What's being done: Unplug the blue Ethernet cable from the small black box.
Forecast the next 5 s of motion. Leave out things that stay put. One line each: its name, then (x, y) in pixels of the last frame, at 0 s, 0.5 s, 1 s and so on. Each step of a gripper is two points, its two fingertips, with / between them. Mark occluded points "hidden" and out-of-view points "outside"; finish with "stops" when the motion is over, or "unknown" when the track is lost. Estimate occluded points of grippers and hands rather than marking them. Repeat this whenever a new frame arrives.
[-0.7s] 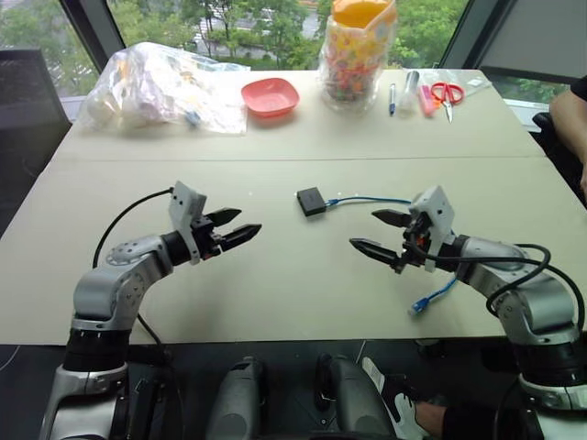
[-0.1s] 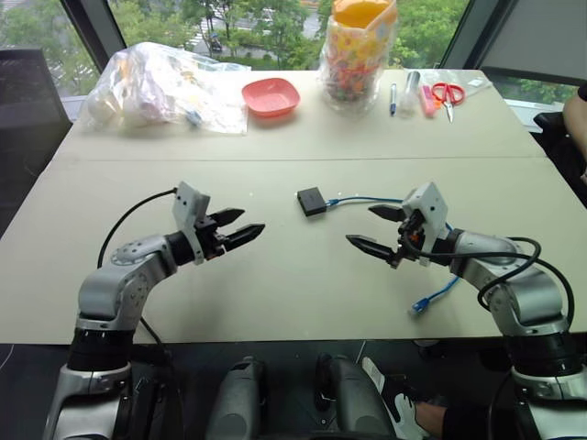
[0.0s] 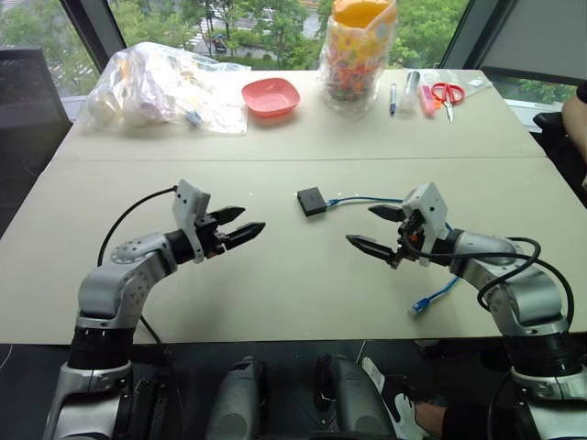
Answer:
small black box: (311, 202) (306, 200) (302, 195) (295, 176) (288, 157) (285, 148) (276, 140) (282, 140) (287, 140) (289, 143) (287, 146)
blue Ethernet cable: (418, 236) (414, 233) (410, 232) (401, 231) (392, 230) (388, 224) (384, 213) (395, 211) (406, 209) (417, 208) (420, 207)
left gripper: (246, 209)/(266, 223) (237, 214)/(254, 232) (236, 212)/(251, 233) (256, 179)/(266, 195) (277, 146)/(282, 157) (281, 142)/(286, 148) (276, 139)/(279, 144) (283, 138)/(286, 143) (290, 137)/(292, 142) stops
right gripper: (368, 209)/(345, 236) (344, 194)/(325, 220) (325, 185)/(314, 206) (317, 175)/(310, 189) (309, 164)/(305, 172) (316, 161)/(308, 181) (344, 155)/(321, 183) (329, 152)/(316, 170) (315, 149)/(311, 158) (310, 147)/(310, 153) (309, 145)/(310, 152)

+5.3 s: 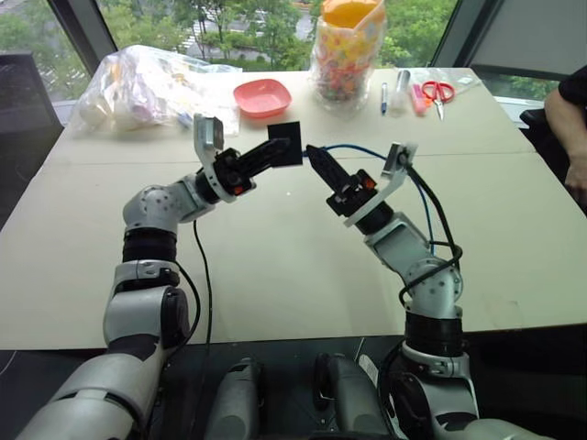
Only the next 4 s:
small black box: (285, 144) (286, 143) (288, 143) (288, 144) (240, 128) (268, 148) (273, 159) (316, 177) (305, 186)
blue Ethernet cable: (411, 207) (407, 209) (408, 209) (411, 206) (484, 214) (478, 206) (457, 229) stops
left gripper: (289, 139)/(290, 144) (291, 138)/(293, 143) (292, 138)/(293, 143) (292, 139)/(293, 144) (239, 126)/(242, 130) (270, 146)/(273, 152) (275, 157)/(278, 164) (316, 172)/(321, 182) (299, 177)/(322, 197)
right gripper: (307, 145)/(308, 151) (300, 148)/(303, 154) (303, 148)/(305, 154) (308, 147)/(310, 152) (409, 106)/(406, 112) (399, 125)/(395, 130) (379, 188)/(373, 192) (373, 205)/(346, 210) (382, 202)/(353, 206)

